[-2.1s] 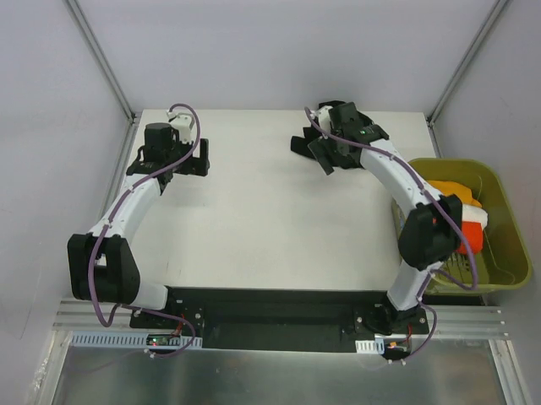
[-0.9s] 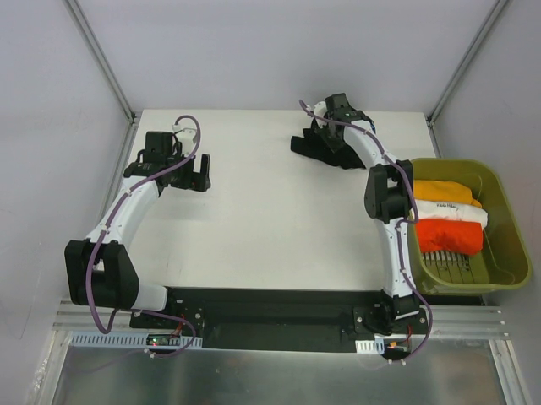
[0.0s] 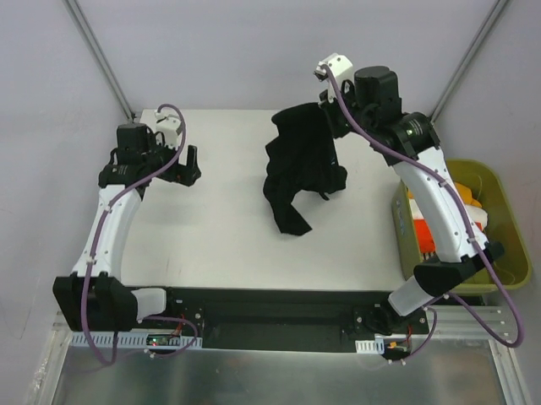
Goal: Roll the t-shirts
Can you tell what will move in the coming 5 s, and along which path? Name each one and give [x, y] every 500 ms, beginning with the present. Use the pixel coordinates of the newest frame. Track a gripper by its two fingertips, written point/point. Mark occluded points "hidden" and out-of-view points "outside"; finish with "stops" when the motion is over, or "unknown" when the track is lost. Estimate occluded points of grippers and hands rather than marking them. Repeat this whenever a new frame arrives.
black t-shirt: [303, 162] [315, 213] [315, 219] [316, 218] [320, 206] [321, 208] [305, 155] [295, 127] [307, 160] [275, 202] [273, 205]
robot's left gripper: [172, 163]/[199, 172] [185, 192]/[210, 199] [188, 197]/[212, 202] [195, 204]/[218, 206] [238, 200]/[257, 200] [272, 215]/[275, 215] [225, 111]/[226, 111] [210, 88]/[211, 89] [200, 109]/[201, 110] [183, 162]/[184, 162] [186, 192]/[187, 192]
robot's right gripper: [324, 118]/[325, 117] [350, 172]/[375, 167] [321, 218]/[329, 199] [322, 194]/[322, 193] [327, 158]/[327, 158] [340, 165]/[340, 165] [365, 95]/[366, 95] [387, 70]/[388, 70] [382, 86]/[382, 86] [302, 160]/[313, 155] [311, 154]/[326, 148]

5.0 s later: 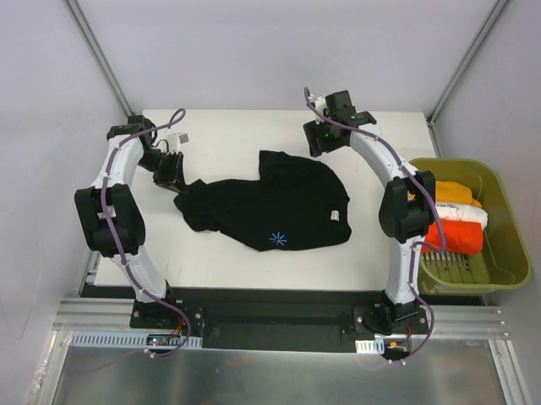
black t-shirt: [273, 205] [274, 206] [278, 231] [279, 236] [279, 236] [279, 236] [279, 234] [280, 228] [281, 221] [282, 218] [286, 188]
robot's left gripper: [186, 192]/[187, 192] [188, 195]/[189, 195] [189, 216]/[190, 216] [183, 216]/[195, 215] [182, 216]/[194, 214] [182, 215]/[195, 213] [180, 206]/[193, 205] [178, 191]/[192, 192] [185, 196]/[199, 198] [183, 216]/[191, 218] [184, 155]/[185, 155]
robot's right gripper: [311, 154]/[326, 148] [327, 189]/[330, 186] [340, 199]/[347, 194] [297, 169]/[308, 159] [286, 167]/[295, 156] [278, 175]/[284, 164] [280, 174]/[280, 173] [293, 131]/[293, 131] [310, 134]/[311, 134] [315, 136]/[315, 136] [344, 91]/[344, 91]

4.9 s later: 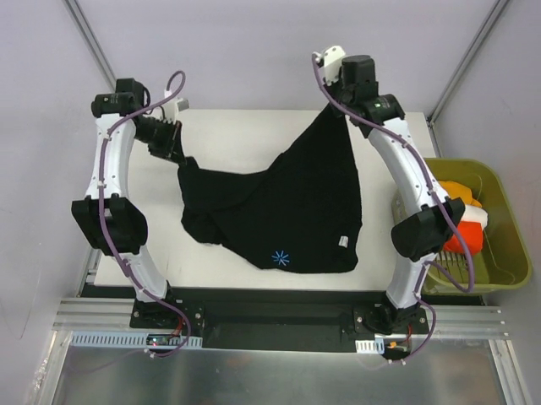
black t-shirt: [282, 206] [296, 136] [259, 168] [269, 185] [265, 194] [265, 196] [265, 196] [265, 196] [265, 196] [266, 194] [272, 184]
robot's left gripper: [185, 163]/[186, 163] [176, 111]/[178, 112] [187, 163]/[188, 163] [183, 173]/[195, 173] [177, 232]/[191, 232] [167, 218]/[180, 223] [199, 262]/[203, 274] [197, 262]/[199, 274] [191, 261]/[193, 272] [191, 263]/[191, 274] [192, 239]/[192, 241]
robot's right gripper: [337, 99]/[338, 98] [392, 32]/[392, 32] [364, 127]/[364, 127] [347, 144]/[348, 144] [342, 143]/[343, 143] [345, 141]/[345, 141] [344, 143]/[344, 143] [344, 143]/[344, 143] [344, 143]/[344, 143] [345, 143]/[345, 143] [355, 132]/[355, 132]

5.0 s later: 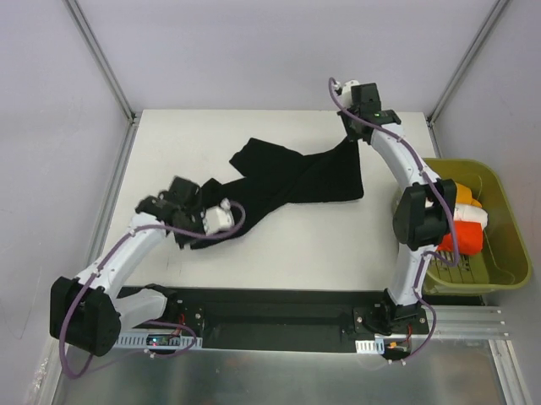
black t-shirt: [272, 184] [273, 147] [280, 117] [294, 166] [284, 227] [281, 228] [274, 207] [273, 197] [272, 198] [271, 204] [270, 209]
robot's left gripper: [192, 239]/[192, 240] [161, 107]/[162, 108] [119, 70]/[121, 71] [6, 105]/[10, 106] [38, 73]/[42, 74] [178, 143]/[179, 144] [186, 139]/[187, 140] [183, 136]/[184, 136] [171, 134]/[172, 136] [172, 139]/[172, 140] [171, 162]/[171, 164]
robot's right gripper: [355, 132]/[355, 132] [401, 66]/[401, 66] [448, 28]/[448, 28] outside outside [369, 102]/[369, 102] [346, 111]/[346, 111] [354, 97]/[354, 97] [361, 114]/[361, 113] [361, 137]/[361, 137] [355, 172]/[355, 171]

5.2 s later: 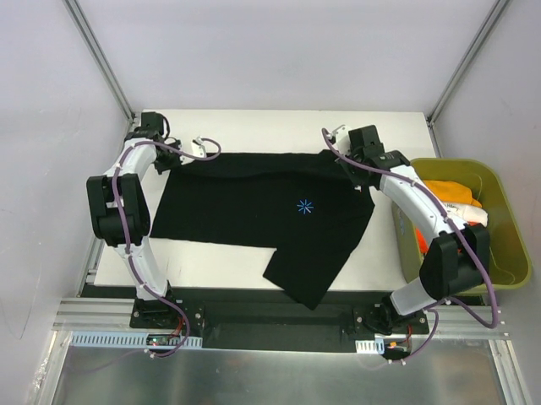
robot's left gripper: [170, 166]/[170, 167] [166, 172]/[167, 173] [159, 177]/[164, 188] [172, 162]/[179, 166] [177, 170]/[183, 172] [176, 172]/[182, 174] [168, 178]/[170, 178] [157, 164]/[168, 165] [177, 156]/[192, 157] [178, 162]/[193, 164] [178, 162]/[193, 164]
robot's right gripper: [356, 176]/[356, 176] [350, 196]/[350, 195] [354, 168]/[359, 166] [349, 172]/[355, 171] [349, 159]/[357, 159] [344, 164]/[346, 165] [352, 158]/[353, 158] [352, 149]/[364, 152] [329, 178]/[340, 174] [322, 195]/[330, 191] [323, 199]/[324, 198]

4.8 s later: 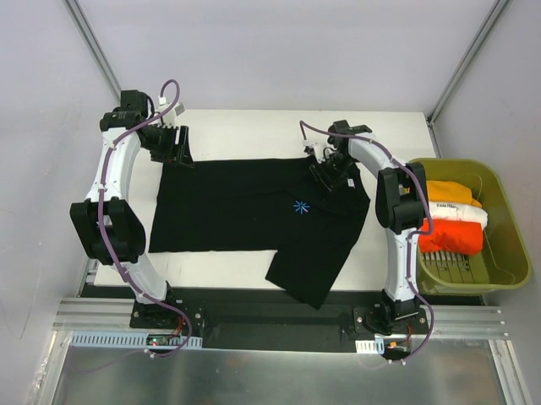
robot's left gripper: [178, 162]/[193, 164] [177, 159]/[192, 161] [181, 159]/[195, 160] [235, 166]/[247, 171] [282, 179]/[292, 184] [274, 172]/[286, 179] [221, 169]/[234, 173] [253, 155]/[269, 164] [192, 164]/[211, 167] [172, 180]/[191, 180] [172, 182]/[191, 182]
robot's right gripper: [322, 199]/[328, 195] [321, 202]/[321, 202] [297, 239]/[301, 229] [333, 167]/[342, 162] [342, 162]/[349, 159] [355, 162]/[357, 162] [359, 162]/[360, 163] [361, 152]/[374, 153] [315, 183]/[325, 180] [307, 204]/[315, 200] [312, 209]/[315, 208]

